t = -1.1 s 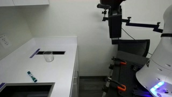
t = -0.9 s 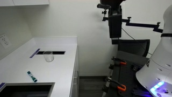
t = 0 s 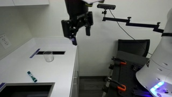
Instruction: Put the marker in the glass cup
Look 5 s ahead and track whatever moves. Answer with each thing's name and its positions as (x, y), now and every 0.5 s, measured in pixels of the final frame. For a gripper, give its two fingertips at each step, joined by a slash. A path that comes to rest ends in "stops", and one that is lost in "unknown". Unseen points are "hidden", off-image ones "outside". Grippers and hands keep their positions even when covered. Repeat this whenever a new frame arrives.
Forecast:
green marker: (32, 77) (32, 77) (32, 77) (32, 77) (32, 77) (32, 77) (32, 77) (34, 76) (31, 70) (30, 65) (31, 61)
gripper: (87, 36)/(75, 44) (65, 50)/(50, 57) (54, 59)/(41, 67) (53, 60)/(39, 67) (48, 66)/(34, 73) (44, 71)/(31, 79) (41, 76)/(31, 83) (37, 78)/(34, 80) (34, 74)/(30, 75) (30, 69)/(26, 69) (30, 63)/(27, 63)

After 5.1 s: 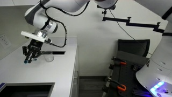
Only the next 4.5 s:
green marker: (31, 61) (31, 57) (37, 53) (43, 51) (45, 51) (45, 52) (46, 54) (47, 55) stops
gripper: (30, 63)/(26, 62) (28, 59)/(26, 57) (34, 53)/(32, 51) (40, 53)/(39, 51) (43, 51)/(42, 49) (41, 52)/(40, 50) (42, 53)/(41, 51) (44, 54)/(42, 48) (42, 54)/(39, 45) (40, 52)/(35, 43)

